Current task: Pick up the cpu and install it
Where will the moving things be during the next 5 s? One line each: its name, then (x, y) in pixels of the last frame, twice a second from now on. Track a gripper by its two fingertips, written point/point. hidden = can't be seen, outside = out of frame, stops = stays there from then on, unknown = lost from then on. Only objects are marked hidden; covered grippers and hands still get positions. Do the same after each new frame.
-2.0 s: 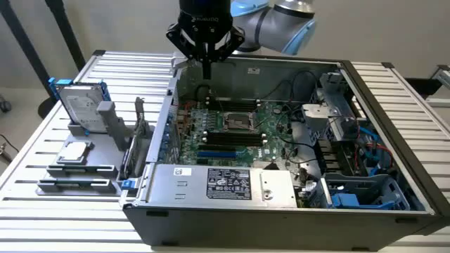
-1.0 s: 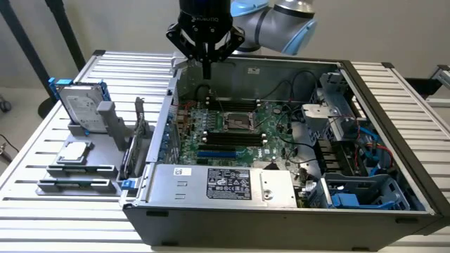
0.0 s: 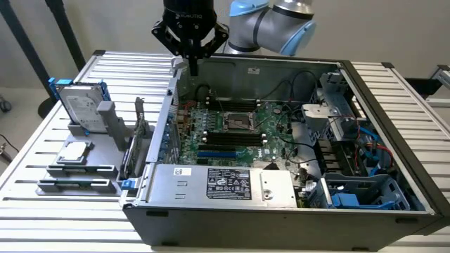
gripper: (194, 73)/(194, 73) (182, 72)/(182, 72) (171, 73)/(170, 73) (159, 74)/(159, 74) (148, 75)/(148, 75) (137, 77)/(137, 77) (126, 79)/(126, 79) (116, 81)/(115, 80) (105, 82)/(105, 82) (95, 84)/(94, 83) (84, 85)/(84, 85)

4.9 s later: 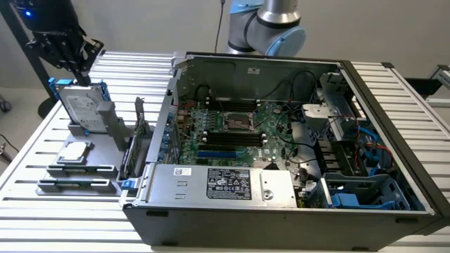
gripper: (86, 85)/(86, 85) (76, 86)/(76, 86) (65, 87)/(65, 87) (58, 89)/(58, 89) (54, 90)/(54, 90) (54, 91)/(53, 91) (54, 91)/(53, 91) (54, 91)/(53, 91) (57, 91)/(50, 91) (63, 91)/(44, 90) (66, 95)/(42, 93)

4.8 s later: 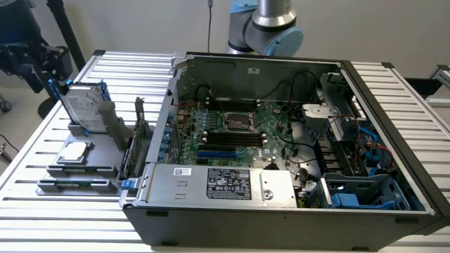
gripper: (65, 93)/(43, 91) (66, 99)/(42, 97) (65, 106)/(41, 104) (66, 111)/(42, 110) (68, 115)/(44, 114) (70, 118)/(46, 117) (71, 122)/(47, 122) (72, 126)/(49, 126) (75, 130)/(52, 130) (77, 133)/(55, 133) (79, 136)/(57, 135)

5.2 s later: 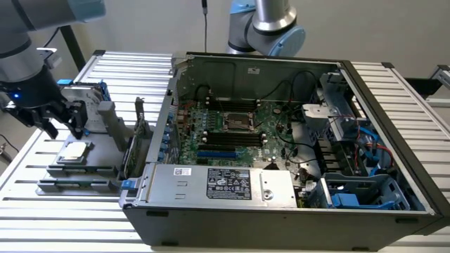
gripper: (80, 137)/(57, 137) (81, 139)/(59, 139) (83, 142)/(61, 142) (84, 145)/(63, 144) (85, 148)/(63, 148) (86, 149)/(62, 148) stops

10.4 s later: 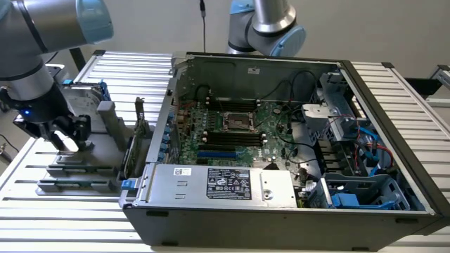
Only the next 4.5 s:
silver square CPU: (70, 145) (66, 139) (63, 132) (61, 125) (62, 117) (65, 109) (71, 101) (80, 94) (90, 89) (101, 86)
gripper: (82, 147)/(62, 146) (78, 141)/(58, 140) (75, 135)/(54, 134) (75, 128)/(53, 127) (75, 120)/(53, 119) (79, 113)/(55, 111) (86, 104)/(61, 103) (94, 96)/(69, 95) (105, 91)/(79, 89) (117, 89)/(91, 87)

